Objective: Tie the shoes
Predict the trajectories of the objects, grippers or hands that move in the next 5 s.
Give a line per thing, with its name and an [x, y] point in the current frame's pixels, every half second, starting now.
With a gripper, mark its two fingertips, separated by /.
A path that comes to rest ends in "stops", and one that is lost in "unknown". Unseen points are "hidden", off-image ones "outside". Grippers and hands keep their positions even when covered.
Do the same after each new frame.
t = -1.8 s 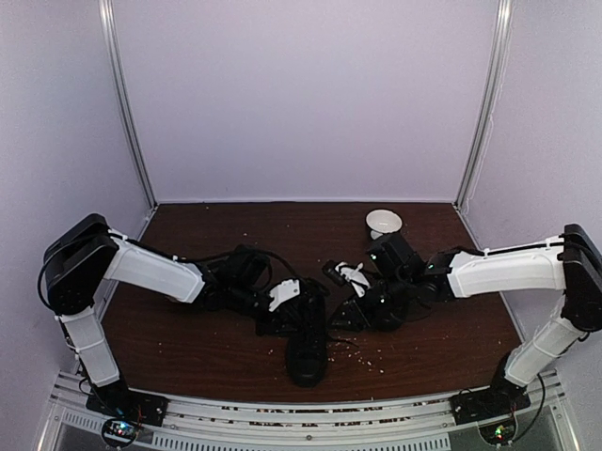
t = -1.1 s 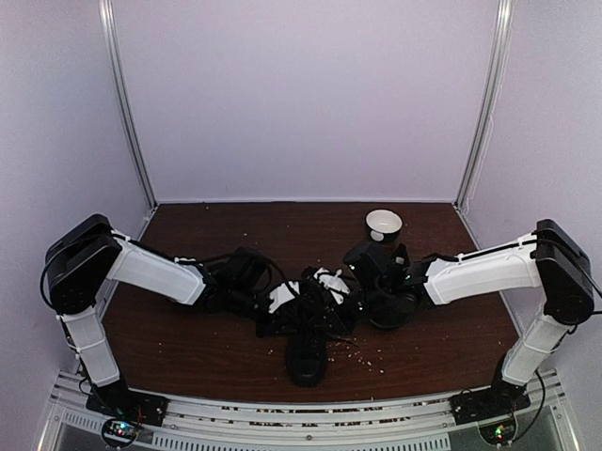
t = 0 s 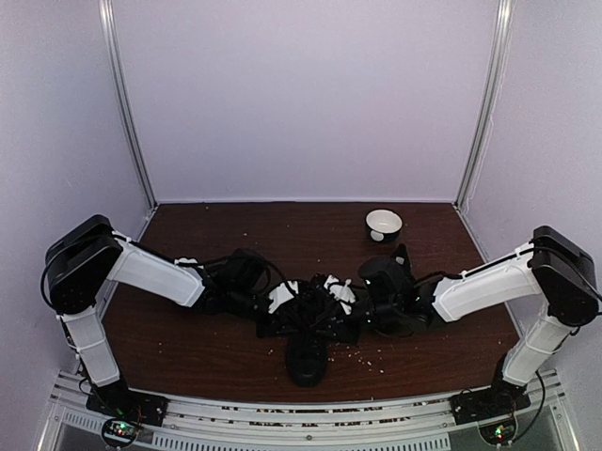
robot's left gripper: [302, 325]/[303, 331] [302, 325]/[302, 331] [302, 325]/[303, 331] [302, 325]/[303, 331] [300, 321]/[301, 332] [301, 294]/[300, 310] [282, 312]/[284, 327] [319, 281]/[324, 294] [327, 300]/[329, 307] [326, 310]/[326, 310] [309, 304]/[309, 304]
robot's right gripper: [311, 332]/[315, 324] [310, 330]/[313, 324] [317, 326]/[317, 326] [320, 341]/[320, 340] [319, 342]/[319, 342] [316, 343]/[316, 343] [318, 345]/[318, 345] [318, 344]/[318, 344] [318, 344]/[318, 344] [319, 344]/[319, 344] [323, 342]/[323, 342]

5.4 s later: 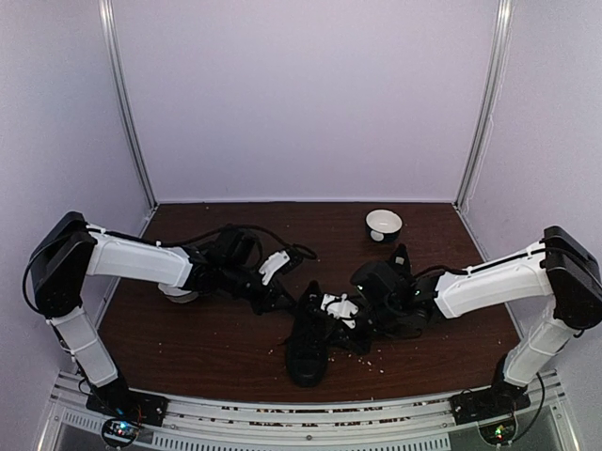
robot's left gripper: [296, 305]/[296, 305] [291, 305]/[291, 305] [289, 307]/[289, 307] [289, 307]/[289, 307] [285, 304]/[288, 314] [302, 297]/[296, 339] [310, 312]/[307, 338] [310, 318]/[310, 324] [310, 316]/[310, 316] stops
robot's right gripper: [326, 343]/[326, 343] [334, 349]/[334, 349] [331, 349]/[334, 338] [313, 323]/[316, 313] [315, 321]/[315, 321] [313, 323]/[313, 323] [312, 322]/[312, 322] [312, 322]/[312, 322] [317, 308]/[319, 302] [311, 315]/[313, 313] [309, 316]/[310, 313]

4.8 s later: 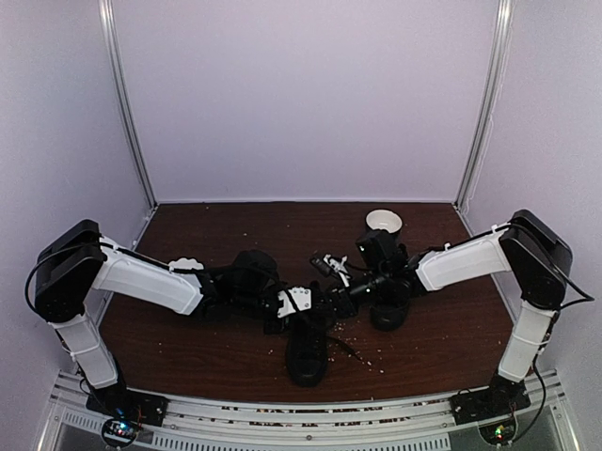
robot's left gripper: [310, 315]/[310, 315] [309, 317]/[309, 317] [305, 312]/[305, 326] [304, 316]/[304, 321] [308, 317]/[308, 321] [309, 317]/[309, 320] [308, 315]/[309, 319] [309, 315]/[309, 319] [300, 306]/[300, 327] [292, 303]/[292, 329] [301, 311]/[301, 311]

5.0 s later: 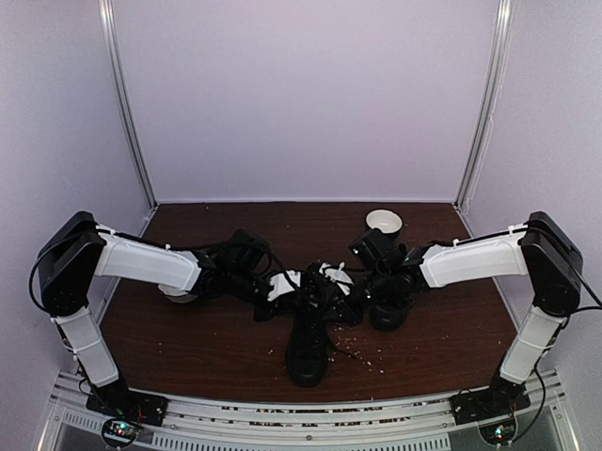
robot's left gripper: [301, 311]/[301, 311] [291, 320]/[291, 320] [289, 319]/[289, 319] [287, 316]/[288, 323] [298, 288]/[298, 318] [311, 303]/[306, 330] [313, 306]/[309, 325] [316, 304]/[311, 327] [319, 303]/[315, 324] [320, 302]/[314, 328] [317, 309]/[315, 320]
robot's right gripper: [318, 320]/[318, 320] [321, 319]/[321, 319] [321, 316]/[321, 316] [323, 308]/[323, 308] [317, 311]/[318, 309] [316, 317]/[317, 315] stops

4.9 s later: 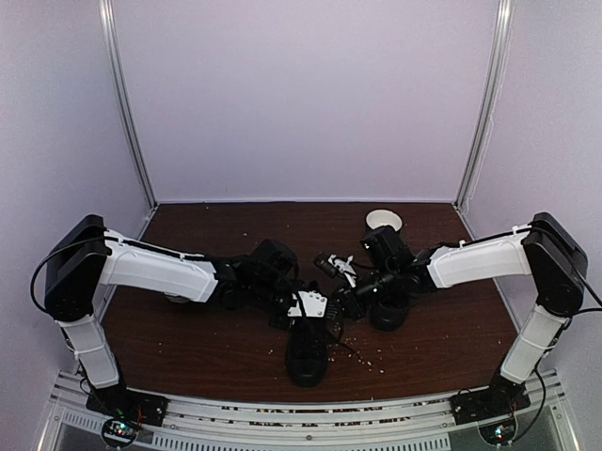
black shoelace: [325, 328] [322, 324] [323, 320] [321, 319] [320, 318] [318, 316] stops
robot's left gripper: [318, 309]/[315, 321] [315, 306]/[315, 310] [315, 304]/[315, 304] [312, 306]/[312, 306] [311, 306]/[311, 309] [310, 304]/[310, 304] [308, 298]/[309, 302] [307, 293]/[308, 306] [308, 296]/[308, 308] [309, 303]/[309, 303] [310, 303]/[310, 303]
robot's right gripper: [318, 314]/[318, 314] [319, 316]/[319, 316] [326, 302]/[327, 300] [313, 304]/[314, 303] [310, 310]/[311, 308] [309, 311]/[309, 310] [315, 297]/[315, 297] [315, 297]/[315, 297] [319, 301]/[319, 301] [324, 292]/[325, 291] [314, 298]/[315, 297]

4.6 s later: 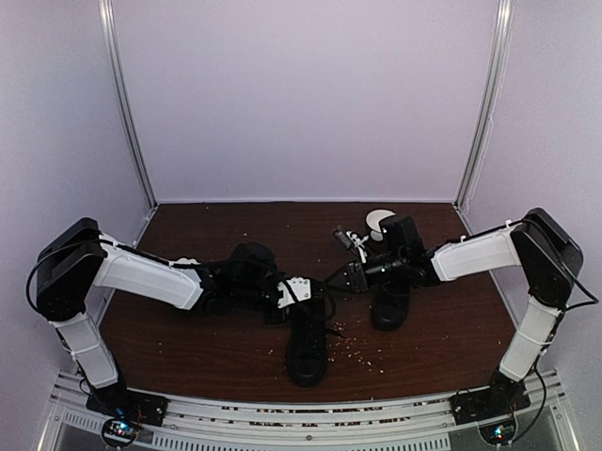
robot's right gripper: [322, 286]/[323, 284] [312, 302]/[313, 301] [312, 306]/[313, 305] [310, 308]/[312, 307] [312, 306]/[312, 306] [319, 307]/[319, 307] [316, 304]/[316, 304] stops

